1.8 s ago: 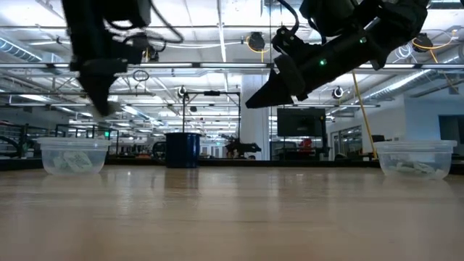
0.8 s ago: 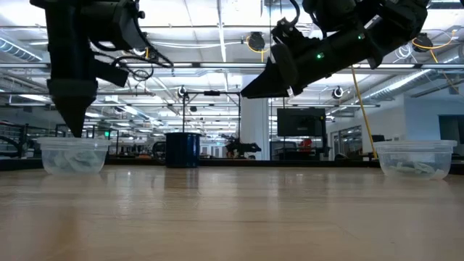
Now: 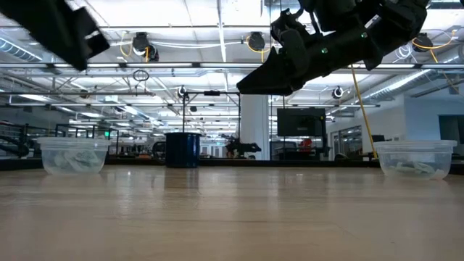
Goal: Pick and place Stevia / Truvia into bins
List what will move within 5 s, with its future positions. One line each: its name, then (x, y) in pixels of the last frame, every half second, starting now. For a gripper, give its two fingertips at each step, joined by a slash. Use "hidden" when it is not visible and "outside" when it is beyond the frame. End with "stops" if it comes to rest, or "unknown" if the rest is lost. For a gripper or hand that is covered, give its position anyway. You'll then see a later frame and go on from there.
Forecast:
green and white sweetener packet: hidden hidden hidden hidden hidden hidden (207, 95) (222, 157) (225, 172) stops
robot's left gripper: (86, 68)/(69, 52) (3, 202)/outside (24, 174)/outside (2, 172)/outside outside (150, 111)/(147, 112) (214, 93)/(214, 93) (217, 96)/(216, 97) (214, 99)/(214, 101) stops
robot's right gripper: (245, 85)/(248, 88) (246, 87)/(248, 90) (246, 89)/(249, 91) (246, 89)/(249, 92) (246, 89)/(249, 92) (245, 85)/(246, 89) (226, 92)/(230, 97) (228, 98)/(231, 102) (243, 140)/(245, 141) (235, 152)/(239, 152) (238, 171)/(242, 171)

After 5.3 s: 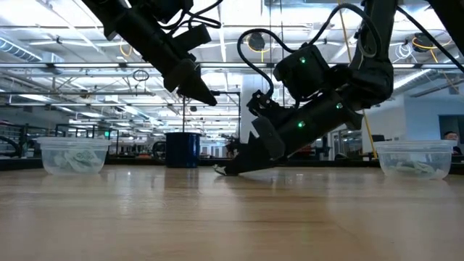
green and white sweetener packet: (225, 170) (285, 142) (366, 136) (407, 150) (428, 166) stops
robot's left gripper: (214, 100)/(216, 103) (208, 106)/(209, 109) (207, 107)/(208, 110) (207, 107)/(208, 110) (203, 97)/(205, 99) (144, 33)/(146, 29) (120, 21)/(120, 15) outside (116, 35)/(111, 25) (117, 59)/(111, 48) (115, 76)/(109, 67)
robot's right gripper: (238, 168)/(240, 168) (271, 131)/(272, 131) (382, 124)/(383, 124) (416, 136)/(419, 135) (418, 121)/(422, 123) (389, 81)/(388, 83) (364, 20)/(358, 28) (388, 24)/(378, 33) (390, 27)/(380, 34) stops

